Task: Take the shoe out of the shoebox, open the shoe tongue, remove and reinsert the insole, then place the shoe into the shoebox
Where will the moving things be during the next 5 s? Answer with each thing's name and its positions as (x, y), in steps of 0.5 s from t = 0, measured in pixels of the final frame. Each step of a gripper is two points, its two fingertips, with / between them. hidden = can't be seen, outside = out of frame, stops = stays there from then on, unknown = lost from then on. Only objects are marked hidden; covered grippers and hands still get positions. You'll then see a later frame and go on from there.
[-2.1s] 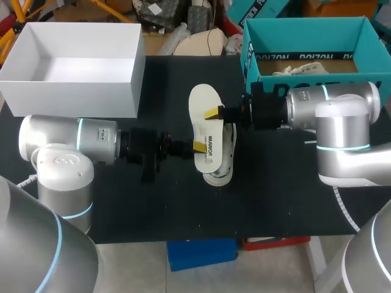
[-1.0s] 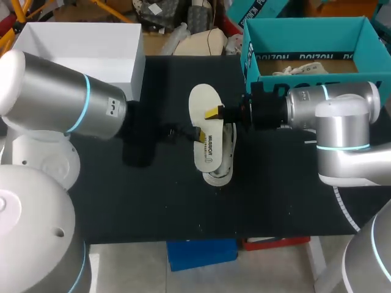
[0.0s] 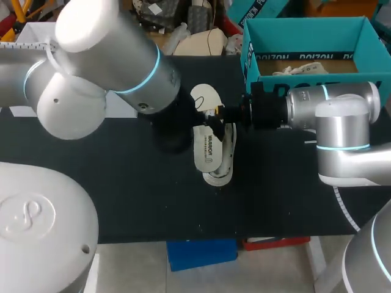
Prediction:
robot's left gripper: (222, 139)/(187, 143) (220, 139)/(183, 142) (228, 129)/(192, 131) (227, 109)/(192, 112) (222, 92)/(189, 96) (224, 83)/(192, 87) (225, 87)/(192, 91) (219, 113)/(184, 117) (215, 139)/(180, 141) (210, 139)/(177, 143) (202, 140)/(173, 148)

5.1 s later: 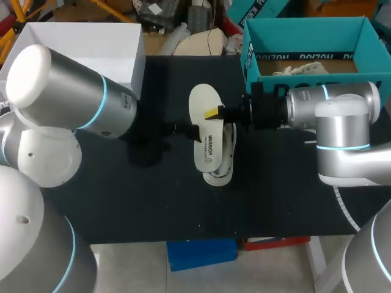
white insole: (206, 127) (206, 127) (206, 127) (206, 127) (206, 127) (206, 127) (206, 126) (205, 133) (198, 146) (190, 159) (192, 167)
robot's left gripper: (201, 140)/(173, 148) (203, 143)/(179, 154) (193, 134)/(180, 154) (186, 133)/(181, 155) (188, 130)/(187, 149) (204, 128)/(203, 136) (210, 128)/(210, 131) (210, 131)/(210, 132) (198, 158)/(197, 160) (192, 161)/(191, 162) (197, 175)/(196, 177)
robot's right gripper: (204, 117)/(204, 118) (204, 117)/(204, 118) (204, 117)/(204, 118) (204, 117)/(204, 118) (204, 117)/(204, 118) (204, 117)/(204, 118) (204, 117)/(204, 118) (209, 114)/(211, 122) (220, 124)/(233, 137) (223, 123)/(240, 136) (225, 135)/(245, 145)

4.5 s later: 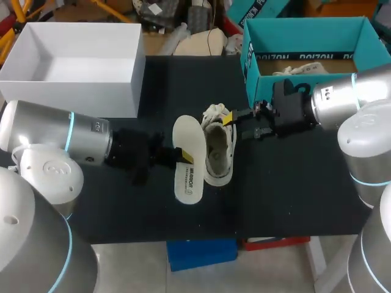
white insole: (189, 159) (192, 167) (193, 174) (194, 180) (199, 178) (207, 172) (214, 166) (216, 161) (220, 154) (223, 151) (224, 151)
robot's left gripper: (192, 161)/(191, 162) (198, 175)/(197, 176) (195, 176)/(194, 177) (197, 182)/(196, 184) (202, 181)/(200, 182) (210, 174)/(208, 176) (216, 168)/(215, 169) (218, 165)/(216, 166) (223, 158)/(222, 159) (227, 154)/(226, 155) (234, 152)/(225, 160)
robot's right gripper: (223, 123)/(240, 136) (225, 134)/(244, 144) (236, 155)/(258, 161) (247, 163)/(273, 167) stops

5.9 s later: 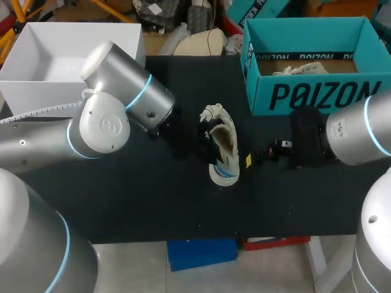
robot's left gripper: (223, 162)/(222, 163) (222, 158)/(221, 159) (221, 155)/(220, 156) (222, 151)/(221, 152) (224, 153)/(222, 154) (228, 159)/(226, 161) (231, 145)/(212, 156) (223, 156)/(222, 156) (222, 161)/(222, 161) (230, 166)/(230, 166) (223, 156)/(223, 156)

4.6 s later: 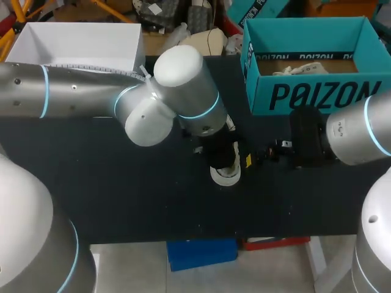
robot's left gripper: (232, 165)/(232, 165) (217, 150)/(217, 150) (196, 118)/(196, 118) (213, 115)/(213, 115) (219, 137)/(219, 137) (218, 132)/(218, 132) (200, 122)/(200, 122) (197, 121)/(197, 121) (183, 116)/(173, 129) (182, 112)/(167, 140) (156, 106)/(153, 131)

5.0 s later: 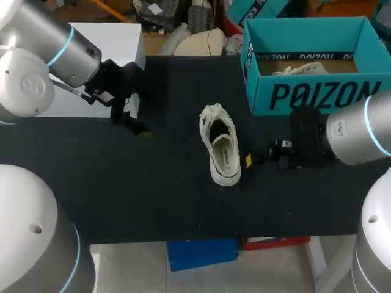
robot's right gripper: (248, 163)/(275, 167) (254, 163)/(282, 165) (233, 149)/(263, 144) (223, 143)/(255, 135) (217, 137)/(248, 128) (219, 133)/(249, 124) (223, 135)/(252, 126) (227, 131)/(256, 122) (231, 134)/(253, 128) (230, 141)/(245, 137) (230, 143)/(244, 140)

